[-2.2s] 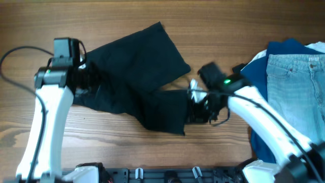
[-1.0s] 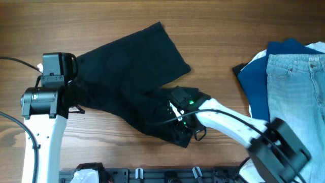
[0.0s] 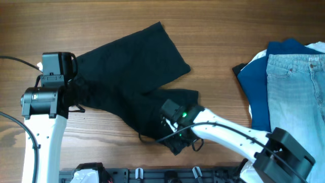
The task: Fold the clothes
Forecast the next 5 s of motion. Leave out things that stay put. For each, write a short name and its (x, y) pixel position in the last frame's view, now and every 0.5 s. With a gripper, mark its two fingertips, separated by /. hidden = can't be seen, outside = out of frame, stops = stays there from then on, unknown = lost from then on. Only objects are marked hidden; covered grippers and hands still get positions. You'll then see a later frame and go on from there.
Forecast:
black shorts: (137, 83) (136, 81) (133, 76) (131, 71) (127, 72) (122, 73) (125, 77) (128, 80) (131, 82) (134, 83) (136, 81)
robot's left gripper: (76, 89)/(77, 88) (75, 89)/(77, 88) (74, 92)/(74, 92) (55, 91)/(55, 90) (56, 84)/(56, 84) (39, 90)/(53, 75) (67, 95)/(76, 88) (72, 97)/(77, 93) (71, 98)/(78, 93) (76, 94)/(85, 89) (77, 94)/(85, 89)
robot's right gripper: (171, 148)/(187, 138) (182, 145)/(183, 145) (180, 99)/(180, 99) (179, 30)/(179, 30) (164, 28)/(164, 28) (158, 41)/(178, 42) (174, 60)/(189, 59) (171, 77)/(172, 77) (188, 55)/(205, 59) (181, 59)/(190, 61) (179, 52)/(179, 52)

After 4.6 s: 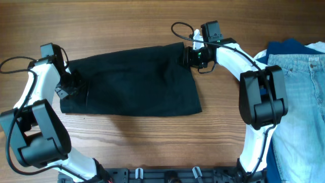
black shorts: (135, 83) (137, 81) (138, 79) (138, 79) (138, 79) (124, 77) (118, 77) stops
robot's left gripper: (77, 94)/(85, 89) (77, 94)/(85, 89) (76, 95)/(86, 88) (62, 65)/(79, 57) (82, 65)/(83, 65) (56, 64)/(56, 64) (52, 71)/(53, 70) (71, 90)/(71, 90) (68, 89)/(71, 87) (43, 98)/(58, 81) (50, 96)/(61, 84)
robot's right gripper: (178, 59)/(186, 60) (181, 42)/(181, 42) (184, 50)/(194, 52) (186, 64)/(190, 65) (187, 69)/(190, 69) (189, 70)/(192, 70) (187, 71)/(190, 71) (179, 90)/(181, 90) (185, 79)/(198, 79) (166, 82)/(166, 82) (167, 83)/(167, 84)

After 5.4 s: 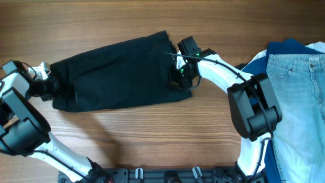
black shorts: (123, 75) (108, 77) (125, 76) (133, 78) (136, 80) (140, 82) (141, 82) (141, 82) (140, 75) (137, 70) (139, 69)
robot's left gripper: (69, 87)/(69, 87) (53, 62)/(53, 62) (118, 54)/(119, 54) (122, 62)/(137, 56) (100, 83)/(104, 80) (98, 83)/(109, 77) (108, 83)/(110, 82) (117, 89)/(121, 87) (127, 123)/(127, 122) (85, 92)/(87, 90) (101, 108)/(114, 90)
robot's right gripper: (167, 83)/(167, 83) (175, 74)/(175, 74) (194, 73)/(194, 73) (189, 68)/(190, 68) (134, 79)/(135, 79) (164, 93)/(164, 93) (164, 85)/(164, 85) (165, 87)/(165, 88) (188, 62)/(188, 62) (173, 49)/(173, 49) (163, 67)/(163, 67)

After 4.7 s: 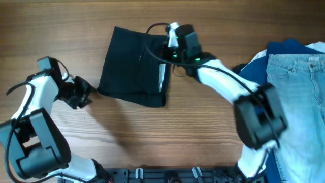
black shorts: (136, 68) (140, 72) (141, 80) (133, 81) (73, 68) (46, 66) stops
robot's left gripper: (93, 100)/(98, 92) (104, 109)/(115, 90) (116, 100)/(125, 83) (120, 91)/(120, 91) (40, 53)/(40, 52) (31, 101)/(36, 83) (29, 60)/(49, 46) (89, 69)/(119, 67) (52, 84)/(90, 79) (58, 83)/(94, 78) (58, 83)/(94, 78)
robot's right gripper: (154, 48)/(154, 48) (166, 78)/(166, 78) (155, 100)/(155, 100) (160, 97)/(161, 97) (171, 79)/(171, 79) (171, 77)/(173, 78) (199, 58)/(205, 59) (230, 85)/(244, 90) (250, 101)/(271, 105) (235, 84)/(264, 94) (241, 65)/(271, 74)

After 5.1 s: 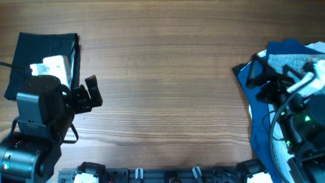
robot's left gripper: (58, 83)/(94, 78) (58, 83)/(94, 78) (58, 83)/(94, 78) (58, 83)/(94, 78) (39, 72)/(75, 62) (54, 92)/(82, 83) (62, 97)/(87, 89) (69, 102)/(93, 94) stops
robot's right gripper: (253, 58)/(282, 68) (233, 91)/(263, 86) (225, 96)/(251, 91) (224, 97)/(250, 92) (224, 97)/(249, 92) (224, 97)/(249, 93) (224, 97)/(249, 93) (224, 97)/(249, 93) (224, 97)/(249, 93) (274, 104)/(311, 106) (268, 140)/(319, 146)

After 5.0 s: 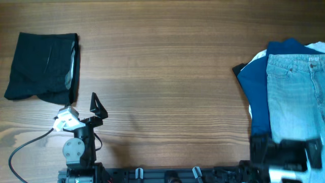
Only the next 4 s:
robot's right gripper: (268, 140)/(319, 146) (268, 176)/outside (285, 182)/outside (295, 180)/outside outside stops

